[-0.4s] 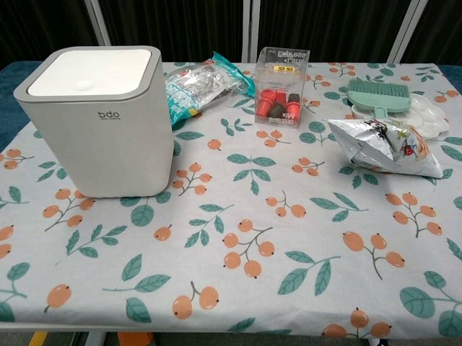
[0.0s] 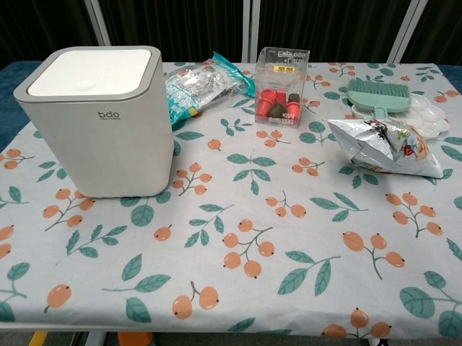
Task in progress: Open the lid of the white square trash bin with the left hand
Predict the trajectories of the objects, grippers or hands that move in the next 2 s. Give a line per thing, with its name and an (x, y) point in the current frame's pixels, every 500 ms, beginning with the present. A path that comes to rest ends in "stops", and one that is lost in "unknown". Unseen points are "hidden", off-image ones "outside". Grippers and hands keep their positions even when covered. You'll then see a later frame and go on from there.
white trash bin lid: (91, 72) (91, 72) (98, 73) (100, 56) (97, 30)

